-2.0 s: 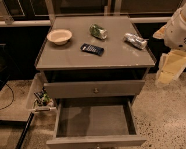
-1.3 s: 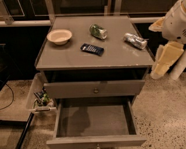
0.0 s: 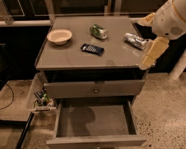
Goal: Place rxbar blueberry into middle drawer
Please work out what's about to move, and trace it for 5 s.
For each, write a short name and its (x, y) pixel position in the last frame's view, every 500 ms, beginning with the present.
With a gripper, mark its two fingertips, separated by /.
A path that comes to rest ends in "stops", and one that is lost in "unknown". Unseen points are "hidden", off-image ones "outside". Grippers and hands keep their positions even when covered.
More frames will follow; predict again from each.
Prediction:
robot gripper: (142, 68)/(138, 22) (123, 69)/(125, 29) (105, 68)/(113, 36) (102, 68)/(111, 37) (95, 67)/(105, 39) (90, 65)/(101, 39) (88, 62)/(99, 37) (87, 61)/(97, 37) (86, 59)/(92, 41) (86, 57)/(90, 44) (86, 54)/(88, 47)

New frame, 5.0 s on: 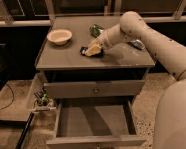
dark blue snack bar: (92, 52) (93, 53) (95, 54) (105, 54) (113, 62) (119, 76) (120, 95) (119, 96) (116, 101) (113, 107) (109, 113)
robot gripper: (86, 54)/(88, 47) (88, 55)/(90, 48) (89, 56)/(91, 48) (99, 53)/(100, 49) (107, 60)/(107, 57) (112, 73)/(113, 71) (115, 91)/(116, 89) (114, 93)/(115, 90) (111, 98)/(112, 95) (108, 104)/(109, 102) (105, 111)/(106, 109)

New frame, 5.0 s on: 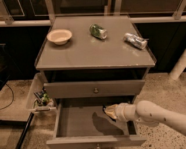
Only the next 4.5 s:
dark blue snack bar: (109, 113) (108, 113) (107, 110) (104, 112) (103, 116) (103, 117) (103, 117) (101, 120) stops
robot gripper: (105, 111)/(106, 109) (104, 111)/(105, 108) (103, 109)/(103, 107) (100, 112)/(101, 110) (99, 118)/(99, 116) (99, 118)/(99, 116) (99, 119)/(99, 116) (102, 126)/(102, 109) (109, 132)/(109, 106) (116, 138)/(116, 104)

